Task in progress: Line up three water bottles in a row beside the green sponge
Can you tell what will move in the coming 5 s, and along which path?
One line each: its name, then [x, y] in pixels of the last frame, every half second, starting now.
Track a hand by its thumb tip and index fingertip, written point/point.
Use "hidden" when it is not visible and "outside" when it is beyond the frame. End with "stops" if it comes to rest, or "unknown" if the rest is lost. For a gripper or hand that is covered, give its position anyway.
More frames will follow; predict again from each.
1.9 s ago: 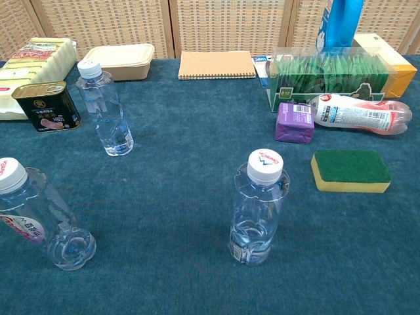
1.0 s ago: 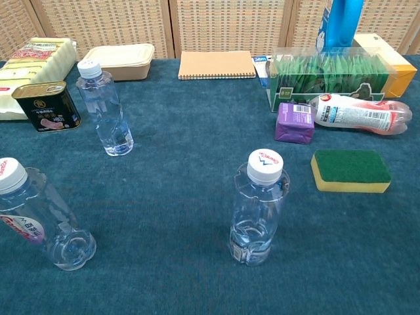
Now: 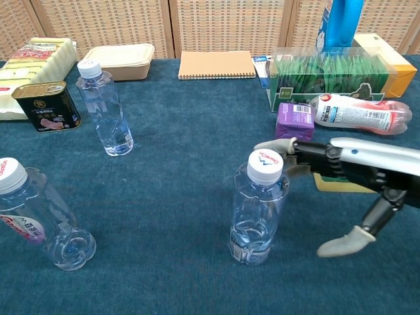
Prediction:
clear water bottle: [257, 211] [258, 211] [272, 194] [254, 136] [263, 133] [280, 133] [293, 132] stops
right robot hand: [318, 253]/[255, 148] [275, 254]/[224, 173] [265, 221]/[242, 176] [240, 157]/[236, 117] [252, 149]/[251, 114] [270, 150]/[267, 113] [286, 152]/[263, 97] [324, 144]/[299, 63] outside outside outside

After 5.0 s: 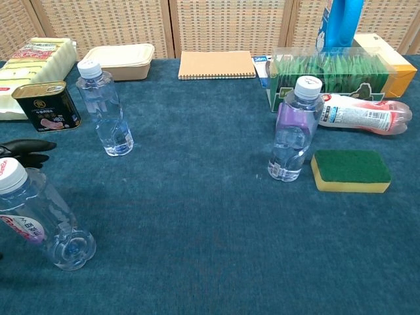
clear water bottle with Ganten label: [43, 216] [47, 213] [56, 185] [104, 134] [191, 115] [229, 124] [240, 131] stops
left robot hand: [1, 256]/[56, 145] [50, 243]/[84, 190] [80, 212]/[101, 188] [129, 159]/[141, 143] [212, 135]/[217, 118] [248, 142]/[250, 125] [258, 149]/[260, 132] [259, 147]/[251, 97] [246, 140]/[239, 70] [216, 94]/[209, 13] [113, 18]/[101, 0]

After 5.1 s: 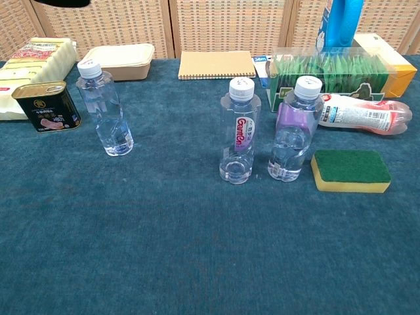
clear water bottle: [106, 110] [106, 110] [106, 110] [106, 110] [103, 114] [120, 114] [167, 130] [184, 129] [185, 133] [176, 132] [176, 132]
left robot hand: [89, 2]/[75, 0] [33, 45]/[28, 0] [85, 96]/[82, 42] [119, 119]/[114, 72] [123, 109]/[134, 103] [143, 112]/[155, 106] [192, 133]/[199, 127] [209, 133]/[215, 127] [212, 148]/[219, 126] [202, 148]/[201, 89] [165, 133]/[168, 58]

